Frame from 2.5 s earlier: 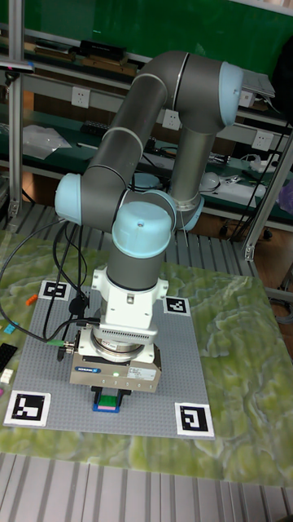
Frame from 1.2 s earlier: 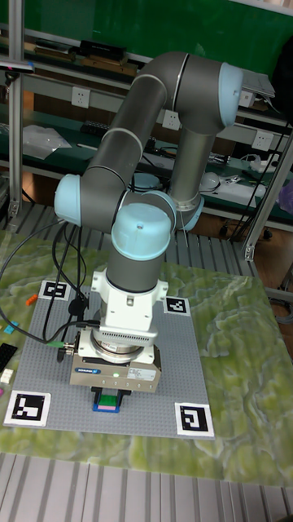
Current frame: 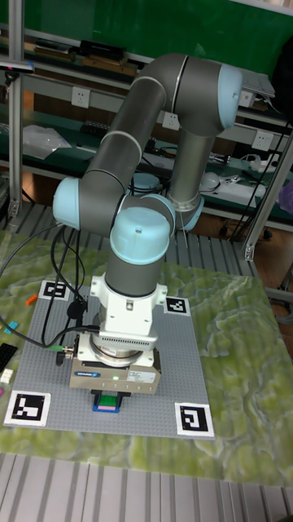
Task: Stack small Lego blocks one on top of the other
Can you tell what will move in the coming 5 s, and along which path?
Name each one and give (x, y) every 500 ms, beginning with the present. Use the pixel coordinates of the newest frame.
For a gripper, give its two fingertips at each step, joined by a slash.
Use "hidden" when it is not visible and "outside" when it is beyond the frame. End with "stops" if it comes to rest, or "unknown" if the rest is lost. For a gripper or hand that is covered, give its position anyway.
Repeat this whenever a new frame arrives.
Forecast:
robot gripper: (96, 405)/(118, 407) (92, 406)/(121, 407) (87, 408)/(124, 407) (86, 406)/(126, 404) (90, 404)/(128, 402) (101, 402)/(134, 400) (112, 400)/(139, 398) (109, 404)/(137, 402) stops

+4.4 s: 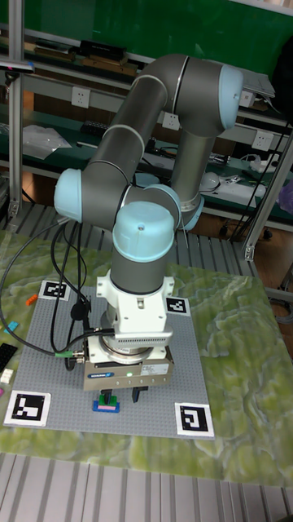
robot gripper: (107, 404)/(135, 402) (107, 404)/(135, 401) (107, 403)/(135, 401) (108, 403)/(135, 401) (108, 403)/(135, 401) (109, 401)/(137, 400) (112, 400)/(139, 399) (112, 402)/(139, 402) (113, 403)/(140, 402) (114, 400)/(142, 399) (112, 390)/(134, 390)

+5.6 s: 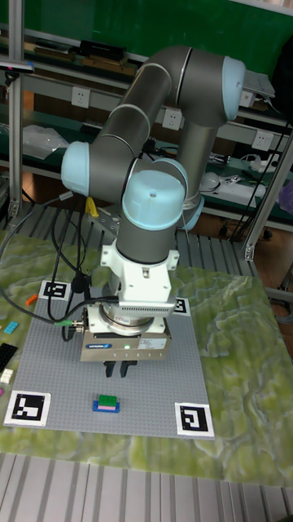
robot gripper: (108, 377)/(123, 377) (105, 373)/(117, 373) (102, 370)/(112, 370) (102, 367)/(110, 366) (109, 362)/(117, 361) (112, 358)/(119, 356) (96, 352)/(104, 351) (81, 347)/(88, 345) (75, 344)/(83, 342) (70, 342)/(78, 340) (65, 339)/(72, 338)

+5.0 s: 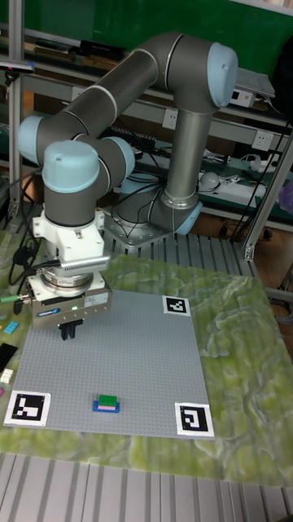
robot gripper: (65, 339)/(72, 338) (47, 336)/(54, 334) (37, 334)/(45, 332) (34, 333)/(41, 331) (30, 332)/(38, 330) (34, 333)/(41, 331) (39, 335)/(47, 332) (36, 338)/(47, 332) (20, 344)/(39, 331) (5, 350)/(30, 329) (1, 355)/(26, 332)

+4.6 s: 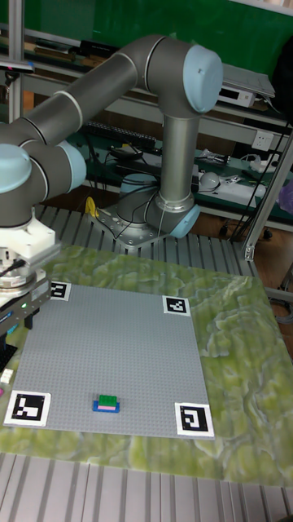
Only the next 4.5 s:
robot gripper: (1, 351)/(29, 328) (1, 356)/(25, 332) (0, 362)/(21, 336) (0, 364)/(19, 338) (0, 367)/(16, 341) (0, 370)/(14, 343) (0, 370)/(13, 343) (0, 369)/(12, 342) (0, 370)/(13, 343) (0, 371)/(13, 344)

